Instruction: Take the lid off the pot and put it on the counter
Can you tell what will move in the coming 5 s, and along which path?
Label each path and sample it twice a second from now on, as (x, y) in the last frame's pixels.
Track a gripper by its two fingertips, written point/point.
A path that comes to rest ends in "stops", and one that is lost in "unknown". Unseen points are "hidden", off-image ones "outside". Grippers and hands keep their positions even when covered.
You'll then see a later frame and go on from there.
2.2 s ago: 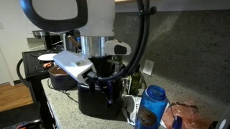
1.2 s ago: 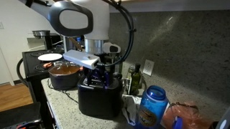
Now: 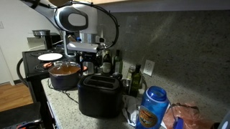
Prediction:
gripper: (97, 72)/(83, 71) (96, 72)/(83, 70) (88, 66)/(75, 64) (76, 64)/(63, 62) (70, 62)/(58, 59) (68, 62)/(57, 60) (65, 63)/(53, 60) (65, 63)/(53, 61) (67, 65)/(56, 62) (65, 65)/(60, 64) (65, 65)/(63, 65)

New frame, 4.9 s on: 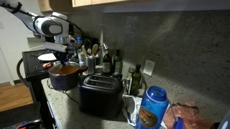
glass pot lid: (64, 69) (65, 68) (68, 64) (71, 62) (78, 63) (87, 65) (96, 66) (102, 68) (103, 71) (101, 76) hidden
gripper: (65, 65)/(63, 65) (65, 65)/(63, 65) (68, 60)/(67, 59) (71, 57)/(70, 56) (77, 58)/(76, 58) (86, 60)/(84, 60) (96, 62)/(94, 62) (102, 64)/(100, 63) (102, 68)/(101, 68) (100, 73)/(98, 73) (97, 78)/(96, 77)

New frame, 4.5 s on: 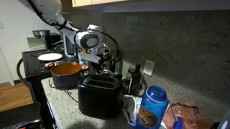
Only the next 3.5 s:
gripper: (100, 74)/(98, 73) (97, 78)/(96, 77) (98, 78)/(93, 76) (98, 73)/(89, 69) (92, 66)/(83, 63) (89, 67)/(80, 63) (84, 64)/(74, 60) (78, 58)/(66, 55)

